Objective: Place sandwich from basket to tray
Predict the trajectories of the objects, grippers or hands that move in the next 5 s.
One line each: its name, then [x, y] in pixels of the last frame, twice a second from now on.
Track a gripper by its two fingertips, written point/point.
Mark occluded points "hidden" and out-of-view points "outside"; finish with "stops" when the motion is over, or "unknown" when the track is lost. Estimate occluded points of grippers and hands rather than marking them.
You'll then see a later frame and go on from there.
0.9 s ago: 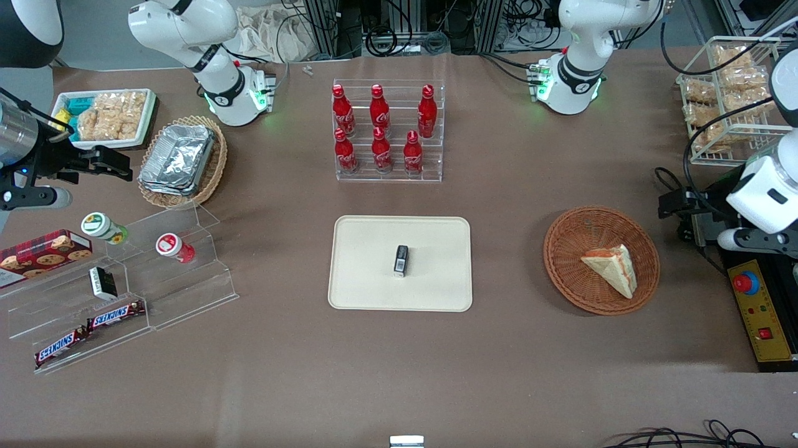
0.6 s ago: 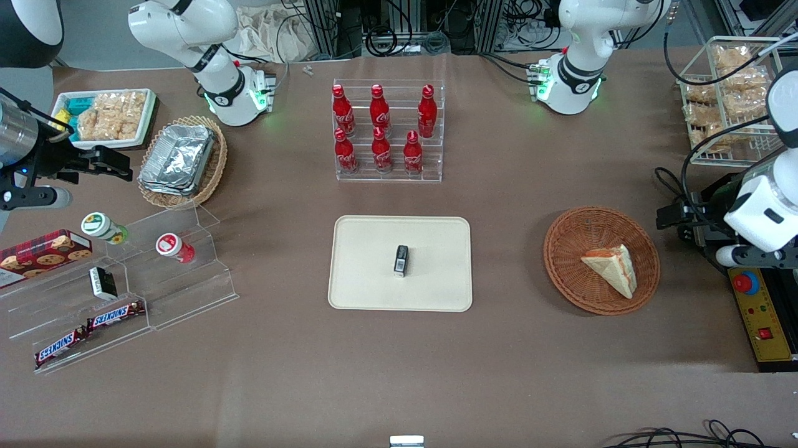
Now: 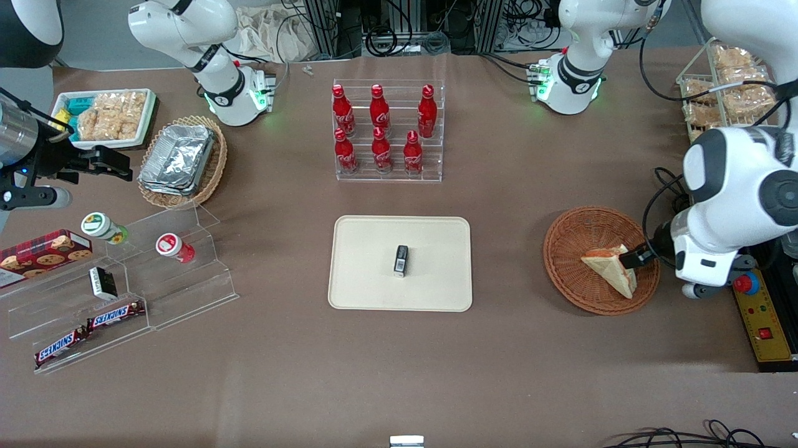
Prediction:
triangular wrapped sandwich: [612, 268] [612, 268] [612, 268] [614, 269] [611, 266] hidden hidden hidden hidden [449, 260] [449, 260]
gripper: [628, 265]/[660, 245] [618, 268]/[642, 244] [614, 276]/[631, 250] [614, 279]/[623, 265] [625, 269]/[629, 263] [555, 259]/[563, 255] [460, 257]/[467, 255] [451, 261]/[458, 260] [439, 259]/[460, 257] [481, 282]/[519, 271] [579, 273]/[621, 261]

